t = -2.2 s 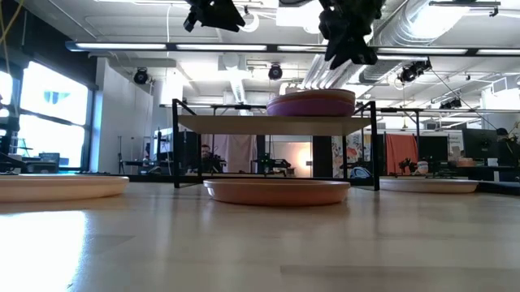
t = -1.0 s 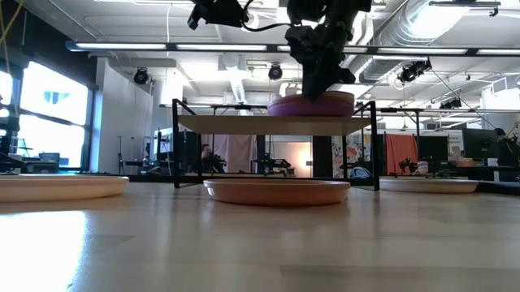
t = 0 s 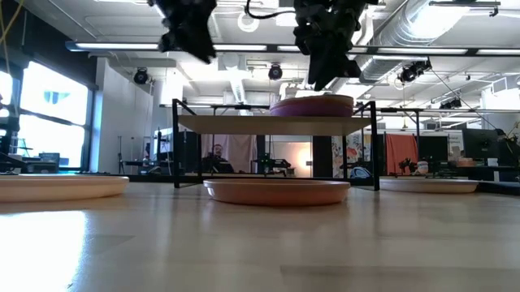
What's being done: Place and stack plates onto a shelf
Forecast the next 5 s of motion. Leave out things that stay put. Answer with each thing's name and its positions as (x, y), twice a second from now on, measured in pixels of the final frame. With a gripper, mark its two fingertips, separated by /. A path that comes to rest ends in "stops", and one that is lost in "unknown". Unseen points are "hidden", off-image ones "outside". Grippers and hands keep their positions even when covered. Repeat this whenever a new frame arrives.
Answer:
peach plate: (53, 187) (53, 187) (53, 187) (53, 187) (53, 187) (53, 187) (54, 187) (56, 182) (65, 143) (109, 70) (177, 46)
robot's left gripper: (213, 62)/(217, 58) (163, 93)/(168, 89) (116, 119)/(123, 116) (98, 144)/(106, 141) (88, 164)/(97, 160) (82, 190)/(91, 188) (81, 196)/(87, 196) (78, 193)/(78, 192) (71, 126)/(71, 126) (110, 35)/(110, 35) (169, 24)/(169, 24)
robot's right gripper: (311, 85)/(315, 90) (310, 80)/(315, 86) (311, 70)/(317, 77) (317, 59)/(322, 66) (317, 58)/(323, 65) (317, 58)/(323, 65) (317, 58)/(323, 65) (317, 58)/(323, 65) (316, 59)/(322, 66) (300, 55)/(306, 62) (286, 36)/(291, 43)

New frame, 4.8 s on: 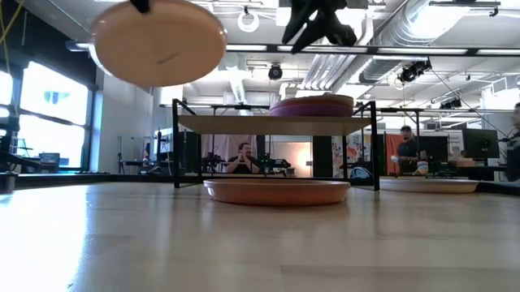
peach plate: (158, 42) (205, 52) (224, 68) (230, 88) (231, 106) (231, 108) (230, 111) stops
robot's left gripper: (147, 16)/(147, 16) (194, 47)/(194, 47) (220, 67)/(220, 67) (227, 87)/(227, 87) (227, 105)/(227, 105) (226, 107)/(226, 107) (226, 108)/(225, 108) (226, 106)/(225, 106) (228, 66)/(230, 65) (226, 59)/(227, 58) (226, 59)/(228, 58)
robot's right gripper: (285, 44)/(291, 52) (286, 36)/(291, 41) (294, 49)/(298, 53) (301, 56)/(305, 59) (303, 58)/(307, 61) (304, 58)/(308, 62) (304, 58)/(308, 62) (307, 59)/(312, 63) (357, 72)/(360, 76) (411, 118)/(414, 120) (431, 157)/(435, 157)

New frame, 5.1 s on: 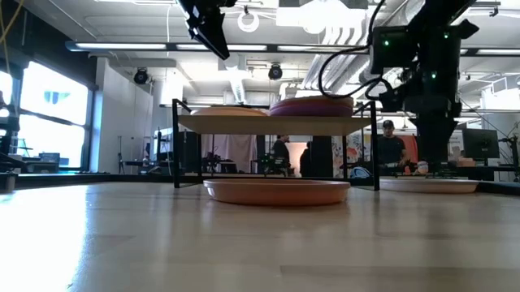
off-white plate: (427, 185) (427, 185) (426, 185) (426, 185) (426, 185) (426, 185) (426, 185) (426, 185) (433, 180) (440, 167) (430, 137)
robot's right gripper: (428, 162)/(432, 161) (429, 180)/(431, 177) (440, 194)/(442, 190) (441, 194)/(443, 193) (444, 196)/(446, 195) (420, 170)/(422, 168) (421, 175)/(424, 173) (428, 190)/(432, 187) (440, 192)/(440, 191) (435, 161)/(435, 161) (426, 120)/(426, 120)

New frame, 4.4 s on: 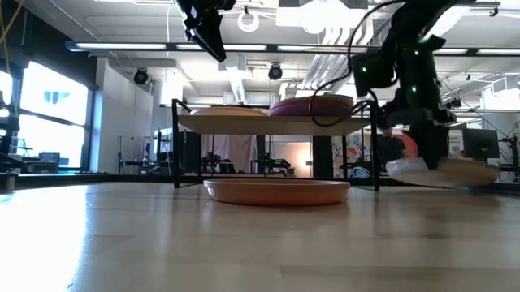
off-white plate: (442, 173) (432, 143) (421, 113) (411, 84) (379, 60) (331, 59) (301, 61) (285, 54) (277, 51) stops
robot's left gripper: (222, 62)/(224, 60) (222, 62)/(224, 60) (222, 62)/(224, 60) (217, 68)/(221, 66) (216, 72)/(221, 69) (216, 63)/(221, 59) (205, 68)/(211, 64) (198, 66)/(204, 62) (205, 52)/(211, 46) (211, 59)/(217, 53) (213, 67)/(220, 62)
robot's right gripper: (435, 170)/(435, 170) (425, 127)/(425, 127) (414, 97)/(414, 97) (388, 72)/(388, 72) (365, 46)/(365, 46) (323, 46)/(323, 46) (296, 49)/(296, 49) (293, 28)/(293, 28) (294, 25)/(294, 25) (290, 19)/(290, 19) (291, 18)/(291, 18)

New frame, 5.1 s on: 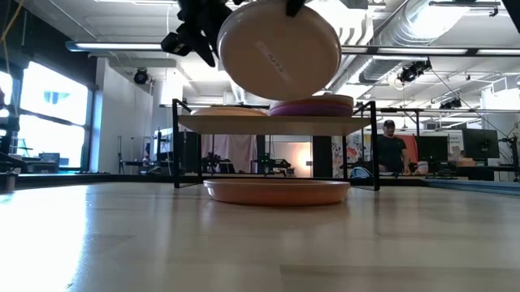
off-white plate: (279, 49) (276, 50) (274, 51) (274, 46) (273, 36) (268, 36) (254, 48) (243, 70) (234, 74) (231, 93) (230, 101)
robot's left gripper: (213, 67)/(220, 62) (219, 61)/(225, 54) (218, 64)/(224, 58) (220, 60)/(223, 57) (222, 61)/(222, 61) (221, 63)/(221, 63) (218, 70)/(218, 69) (209, 84)/(209, 83) (200, 77)/(200, 77) (197, 91)/(197, 91) (200, 102)/(200, 102)
robot's right gripper: (292, 17)/(292, 17) (287, 20)/(287, 20) (282, 23)/(282, 23) (281, 22)/(281, 22) (278, 20)/(278, 20) (277, 18)/(277, 23) outside/(285, 6) outside (300, 21)/(304, 22) (307, 36)/(311, 36) (306, 37)/(310, 38)

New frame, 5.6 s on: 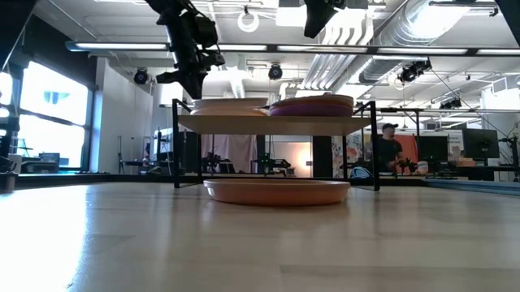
robot's left gripper: (198, 103)/(198, 103) (199, 102)/(200, 102) (204, 97)/(206, 96) (235, 82)/(237, 80) (241, 94)/(243, 92) (239, 114)/(241, 112) (238, 102)/(240, 101) (225, 50)/(227, 48) (199, 24)/(200, 21) (184, 10)/(186, 8) outside
robot's right gripper: (306, 37)/(310, 38) (307, 38)/(311, 39) (304, 34)/(307, 38) (301, 29)/(306, 35) (301, 29)/(306, 35) (302, 29)/(306, 35) (302, 29)/(307, 35) (313, 54)/(318, 61) (321, 104)/(330, 109) (332, 156)/(343, 159) (335, 186)/(347, 188)

